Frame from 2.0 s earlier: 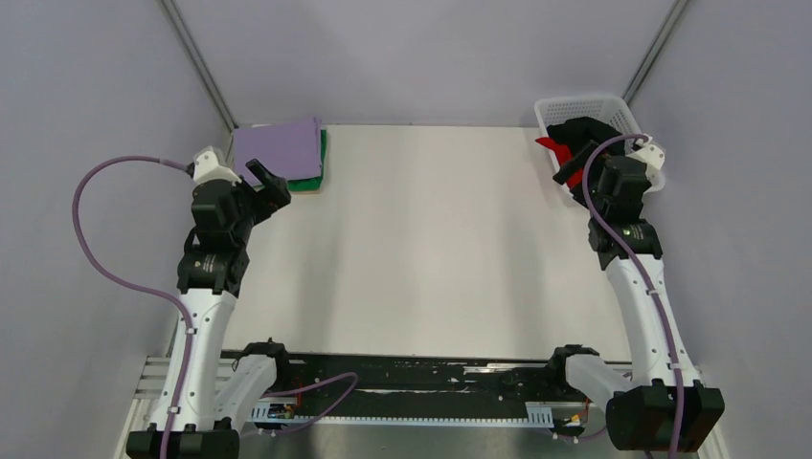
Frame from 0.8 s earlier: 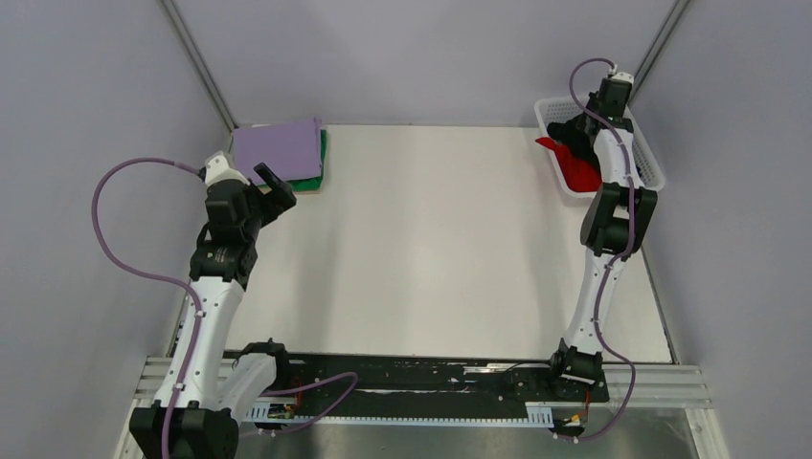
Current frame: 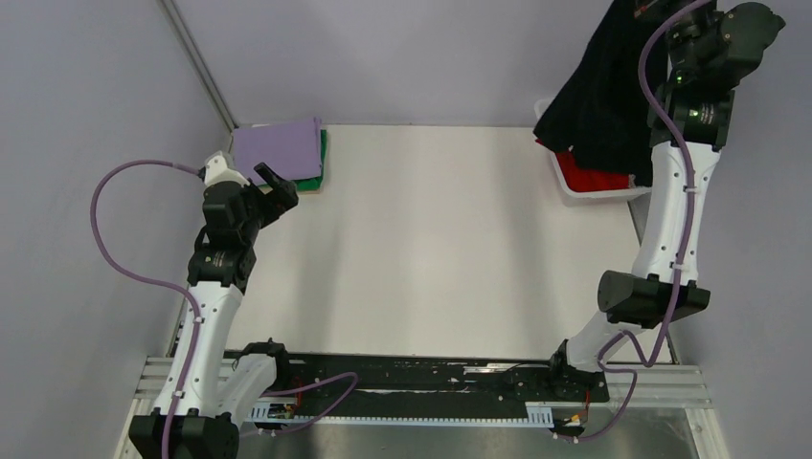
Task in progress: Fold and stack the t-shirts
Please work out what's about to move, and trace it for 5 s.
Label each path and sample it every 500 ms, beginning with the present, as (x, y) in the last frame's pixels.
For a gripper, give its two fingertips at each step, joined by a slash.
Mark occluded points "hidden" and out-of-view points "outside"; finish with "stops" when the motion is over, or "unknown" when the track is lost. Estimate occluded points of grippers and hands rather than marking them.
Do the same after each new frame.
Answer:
black t-shirt: (604, 91) (419, 127) (407, 238) (426, 270) (427, 270) (428, 260) (427, 241) (411, 187) (389, 231) (386, 249) (388, 250)
robot's left gripper: (261, 202)/(291, 183) (269, 210)/(299, 190) (278, 232)/(307, 211) (299, 269)/(326, 248) (326, 260)/(347, 248) (346, 251)/(346, 251) (335, 211)/(335, 211) (283, 133)/(283, 133) (236, 115)/(236, 115) (290, 171)/(317, 161) (296, 171)/(330, 159)
robot's right gripper: outside (458, 19)/(459, 19) (516, 194)/(533, 205) (513, 192)/(547, 207) (472, 184)/(503, 185) (472, 200)/(497, 197) (491, 188)/(493, 188) (523, 133)/(524, 132) (535, 168)/(538, 166) (488, 200)/(522, 215) (521, 200)/(551, 223)

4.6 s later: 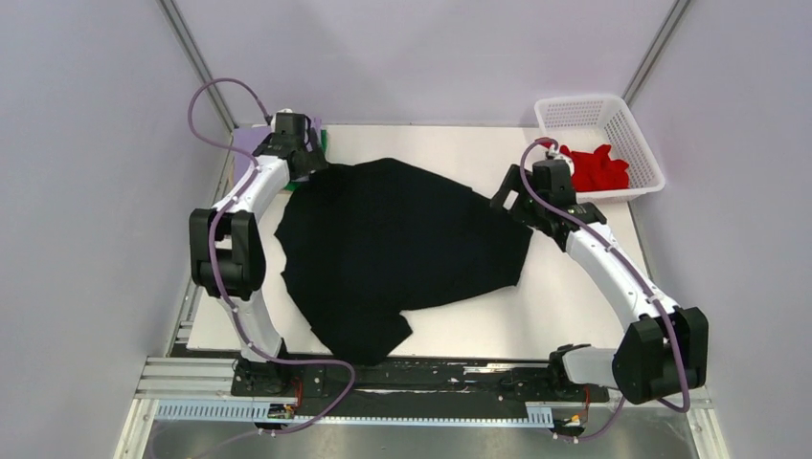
robot's left gripper: (286, 176)/(318, 165) (311, 205)/(344, 194) (321, 268)/(351, 256) (319, 265)/(349, 253) (314, 270)/(345, 258) stops
robot's right gripper: (494, 200)/(528, 216) (528, 216)/(555, 239) (516, 256)/(521, 260) (501, 251)/(505, 253) (536, 257)/(569, 273) (517, 245)/(529, 258) (475, 236)/(476, 236) (419, 231)/(449, 235) (442, 256)/(465, 262) (445, 261)/(451, 262) (483, 253)/(485, 253)

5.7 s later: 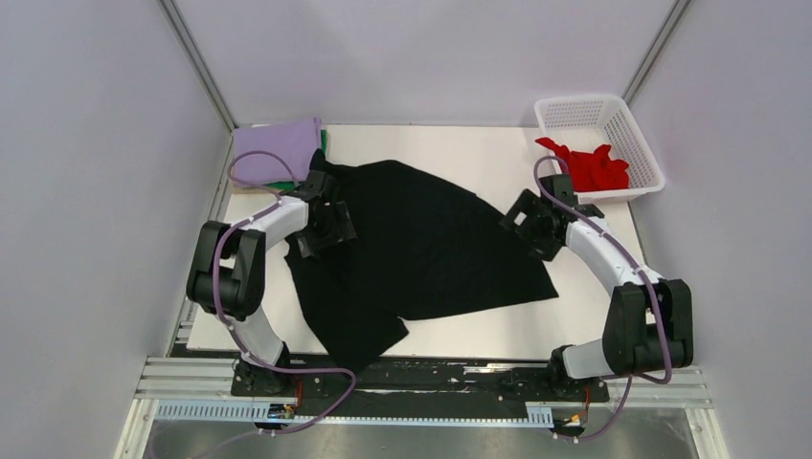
black t-shirt: (401, 255) (408, 236) (411, 223) (409, 221) (409, 221) (409, 221) (410, 219) (409, 219) (406, 219) (387, 212) (368, 205)
robot's left gripper: (321, 257)/(352, 245) (350, 210)/(378, 197) (344, 205)/(375, 196) (302, 282)/(336, 269) (316, 301)/(338, 292) (321, 291)/(336, 285) (337, 272)/(337, 272) (326, 283)/(326, 283) (326, 278)/(326, 278) (303, 181)/(303, 181) (205, 105)/(205, 105)
robot's right gripper: (500, 230)/(530, 252) (479, 210)/(507, 229) (510, 182)/(539, 202) (537, 223)/(564, 250) (527, 238)/(555, 264) (530, 242)/(559, 268) (533, 253)/(561, 278) (527, 268)/(545, 283) (531, 260)/(532, 261) (541, 188)/(543, 189) (602, 142)/(603, 143)

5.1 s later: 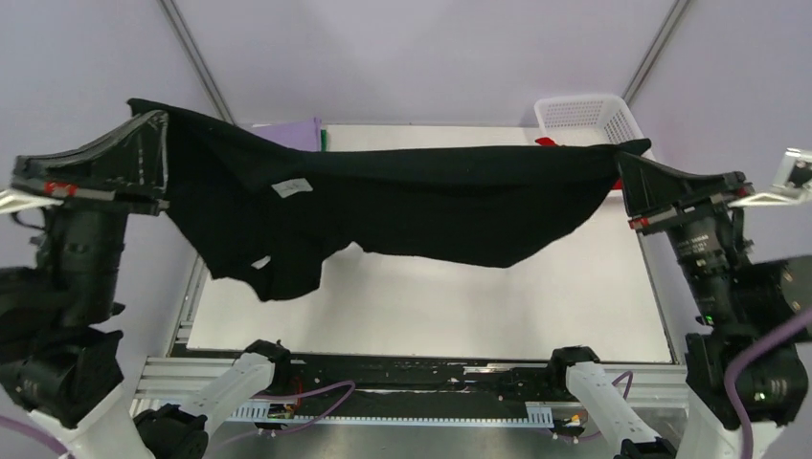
black t-shirt: (363, 203) (362, 272) (429, 259) (421, 268) (420, 269) (420, 266) (419, 251) stops
robot's left gripper: (162, 101)/(162, 101) (147, 94)/(147, 94) (319, 112)/(319, 112) (345, 137)/(375, 139) (354, 161)/(384, 156) (371, 177)/(397, 165) (389, 150)/(411, 136) (404, 137)/(423, 123) (412, 114)/(434, 102) (413, 124)/(437, 116) (333, 196)/(365, 189)
robot's right gripper: (621, 147)/(622, 148) (621, 164)/(622, 164) (561, 180)/(564, 182) (525, 154)/(557, 171) (491, 196)/(524, 210) (489, 216)/(521, 230) (494, 216)/(525, 231) (495, 215)/(526, 230) (502, 211)/(534, 226) (499, 208)/(531, 224) (478, 258)/(510, 274)

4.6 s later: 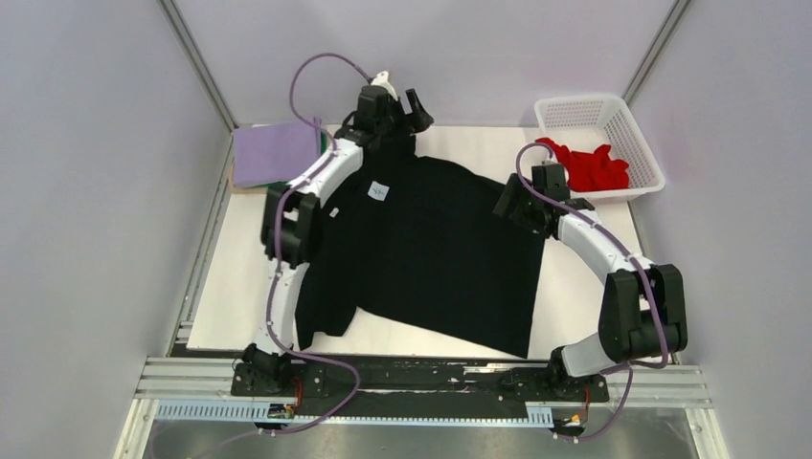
black t-shirt: (419, 247) (418, 246) (422, 245) (427, 250) (425, 250) (423, 244) (421, 238) (421, 236) (421, 229) stops
robot's left gripper: (407, 126)/(433, 119) (328, 217)/(360, 209) (321, 284)/(351, 268) (323, 313)/(353, 297) (329, 248)/(359, 235) (328, 224)/(354, 208) (333, 223)/(361, 208) (364, 243)/(391, 232) (362, 243)/(389, 233) (355, 240)/(384, 230) (318, 275)/(352, 265)
robot's right gripper: (495, 211)/(527, 227) (479, 256)/(511, 273) (492, 247)/(519, 270) (504, 241)/(532, 265) (502, 236)/(533, 254) (495, 218)/(526, 233) (494, 177)/(525, 191) (494, 173)/(523, 187) (493, 141)/(521, 154) (488, 133)/(520, 141) (492, 208)/(526, 223)

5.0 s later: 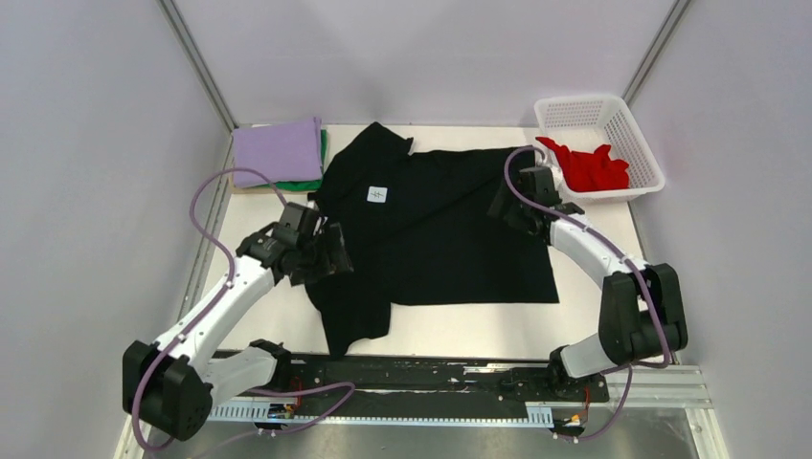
black t-shirt: (420, 229) (420, 229) (420, 229) (420, 229) (420, 229) (420, 231) (420, 235) (423, 241) (424, 234) (425, 222) (426, 214)
robot's left gripper: (318, 277)/(352, 267) (325, 344)/(345, 339) (335, 347)/(353, 344) (348, 348)/(348, 348) (341, 338)/(341, 338) (340, 337)/(340, 337) (337, 346)/(337, 346) (337, 352)/(337, 352) (360, 302)/(360, 302) (354, 249)/(354, 249) (349, 217)/(349, 217)
robot's right gripper: (493, 211)/(526, 225) (507, 246)/(538, 267) (513, 248)/(543, 270) (526, 252)/(555, 278) (533, 279)/(555, 303) (539, 285)/(547, 293) (544, 302)/(545, 303) (549, 308)/(550, 309) (542, 278)/(543, 279) (543, 253)/(544, 254) (548, 236)/(549, 237)

